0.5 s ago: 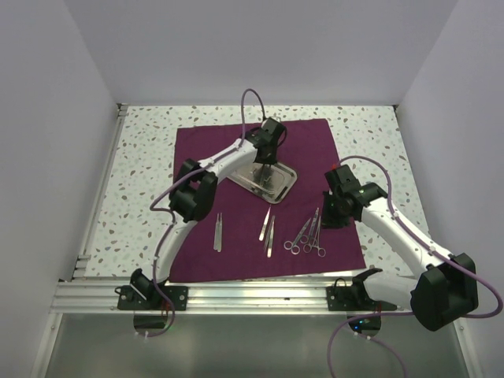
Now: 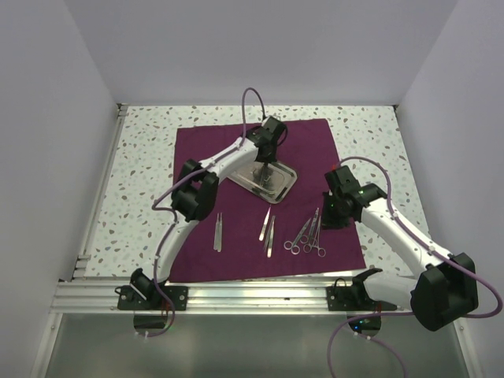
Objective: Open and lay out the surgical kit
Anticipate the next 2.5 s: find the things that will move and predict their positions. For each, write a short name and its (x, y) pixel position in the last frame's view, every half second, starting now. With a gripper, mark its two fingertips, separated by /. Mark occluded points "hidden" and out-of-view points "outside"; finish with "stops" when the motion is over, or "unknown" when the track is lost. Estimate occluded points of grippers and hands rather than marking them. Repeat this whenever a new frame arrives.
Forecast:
slim steel scalpel handle: (261, 185) (259, 177) (236, 195) (217, 217) (215, 233) (214, 236)
robot's left gripper: (266, 162)/(266, 162) (264, 162)/(264, 162) (251, 144)/(251, 144) (220, 206)/(220, 206) (206, 216)/(225, 215) (199, 172)/(221, 170)
robot's right gripper: (323, 227)/(323, 227) (321, 225)/(321, 225) (317, 223)/(317, 223) (313, 220)/(313, 220) (298, 216)/(323, 218) (303, 157)/(331, 159)

